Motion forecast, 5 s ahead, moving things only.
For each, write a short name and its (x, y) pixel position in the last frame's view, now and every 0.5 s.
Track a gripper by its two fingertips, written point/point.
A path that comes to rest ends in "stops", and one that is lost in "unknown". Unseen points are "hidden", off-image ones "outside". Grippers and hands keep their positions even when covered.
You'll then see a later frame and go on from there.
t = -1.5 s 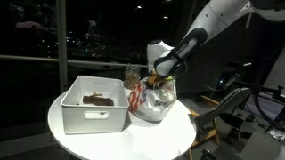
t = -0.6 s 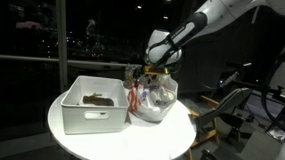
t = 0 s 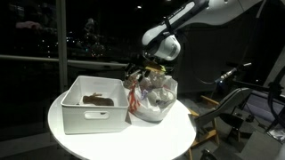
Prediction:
brown plush toy: (98, 100) (98, 100) (98, 100) (98, 100) (98, 100) (98, 100) (97, 100) (97, 93) (104, 76) (124, 63) (162, 64)
gripper: (139, 81)/(127, 80) (129, 77)/(118, 74) (121, 81)/(109, 83) (112, 86)/(99, 90) (112, 98)/(100, 103) (110, 103)/(98, 109) (105, 105)/(100, 107) (102, 97)/(101, 98) (105, 77)/(103, 77) (125, 65)/(123, 65) (163, 64)/(161, 65)

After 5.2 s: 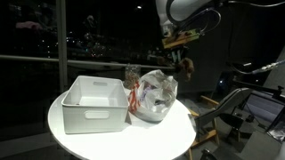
brown plush toy: (179, 66) (190, 79) (183, 82) (175, 84) (163, 83) (153, 79) (150, 83) (154, 88) (153, 92) (152, 91) (151, 89)
gripper: (178, 66)/(176, 67) (192, 79)/(190, 80) (191, 89)/(190, 90) (179, 87)/(177, 87) (164, 84)/(163, 84) (152, 76)/(151, 76) (149, 85)/(147, 85) (158, 92)/(156, 92) (152, 102)/(149, 102) (159, 94)/(149, 95) (161, 82)/(147, 83)

